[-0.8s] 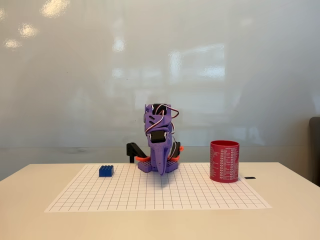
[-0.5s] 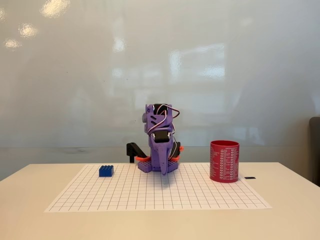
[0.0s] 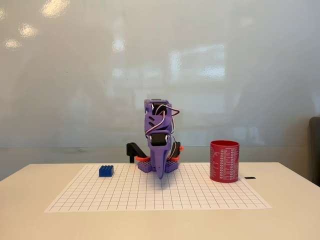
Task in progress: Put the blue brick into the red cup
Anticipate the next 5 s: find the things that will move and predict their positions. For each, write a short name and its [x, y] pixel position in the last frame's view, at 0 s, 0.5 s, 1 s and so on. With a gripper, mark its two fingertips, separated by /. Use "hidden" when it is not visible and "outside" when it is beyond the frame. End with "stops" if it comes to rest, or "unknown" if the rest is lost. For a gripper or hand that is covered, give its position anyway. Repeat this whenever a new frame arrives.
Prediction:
blue brick: [106, 171] [106, 171] [106, 171] [106, 171] [106, 171] [106, 171] [108, 171] [94, 156] [78, 134] [142, 132] [210, 119]
gripper: [162, 180]/[162, 180] [124, 152]/[124, 152] [103, 150]/[103, 150] [113, 165]/[113, 165] [108, 166]/[94, 164] [119, 165]/[86, 166] [118, 175]/[109, 176] [90, 163]/[81, 160] [82, 142]/[72, 137] [148, 137]/[141, 134] [209, 126]/[214, 124]

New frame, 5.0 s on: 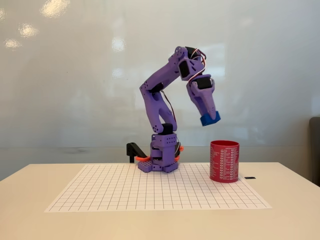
blue brick: [210, 119] [217, 122] [224, 126] [229, 128] hidden hidden hidden hidden hidden hidden hidden
gripper: [209, 126]/[214, 124] [220, 127]/[226, 125] [223, 131]/[230, 130] [227, 133]/[234, 132] [222, 130]/[248, 126] [225, 133]/[246, 128] [227, 134]/[227, 134] [221, 141]/[221, 141] [151, 115]/[151, 115] [153, 117]/[153, 117] [155, 173]/[155, 173]

